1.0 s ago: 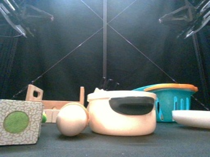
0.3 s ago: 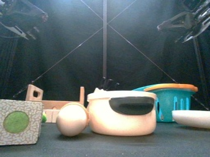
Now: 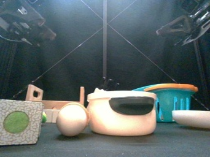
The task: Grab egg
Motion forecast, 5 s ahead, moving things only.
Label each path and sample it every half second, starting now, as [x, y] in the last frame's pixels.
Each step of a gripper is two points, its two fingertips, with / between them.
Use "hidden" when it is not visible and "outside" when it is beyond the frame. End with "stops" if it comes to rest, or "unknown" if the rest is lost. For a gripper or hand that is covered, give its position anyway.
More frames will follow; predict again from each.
white and brown toy egg: [73, 119] [73, 119] [73, 119] [73, 119] [76, 119] [78, 118] [79, 118] [79, 118] [84, 118] [82, 118] [81, 118]
patterned cube with green circle: [19, 122] [19, 122] [19, 122] [19, 122] [23, 118] [11, 123] stops
cream pot with black handle: [122, 113] [122, 113] [122, 113] [122, 113] [122, 113] [124, 113] [124, 113] [125, 113] [129, 113] stops
left gripper: [43, 23]/[54, 37] [41, 62]/[63, 80] [47, 98]/[69, 105] [52, 107]/[74, 111] [61, 117]/[80, 115] [62, 123]/[81, 117] [61, 124]/[82, 118] [63, 122]/[86, 116] [70, 118]/[91, 113] [66, 117]/[88, 112] [62, 124]/[87, 114]
right gripper: [156, 32]/[158, 34] [157, 33]/[158, 36] [157, 38]/[159, 40] [160, 35]/[163, 38] [162, 37]/[165, 40] [163, 39]/[166, 42] stops

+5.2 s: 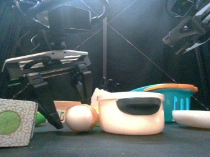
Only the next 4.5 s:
white and brown toy egg: [82, 118] [82, 118] [86, 117] [84, 118] [84, 118] [85, 118] [85, 118] [83, 113] [81, 100] [84, 86]
patterned cube with green circle: [11, 123] [3, 125] [1, 120] stops
left gripper: [60, 128]/[88, 115] [38, 117]/[66, 114] [52, 111]/[66, 116] [64, 118]/[65, 118] [72, 121]/[73, 120] [77, 124]/[77, 121] [80, 126]/[79, 122] [77, 121]/[78, 118] [76, 107]/[77, 106] [80, 92]/[80, 92]
right gripper: [163, 40]/[166, 43] [163, 41]/[166, 44] [163, 41]/[166, 44] [163, 42]/[166, 45] [163, 44]/[166, 47] [163, 45]/[166, 48] [163, 45]/[166, 48] [163, 45]/[165, 47] [160, 42]/[166, 47] [154, 35]/[167, 48]

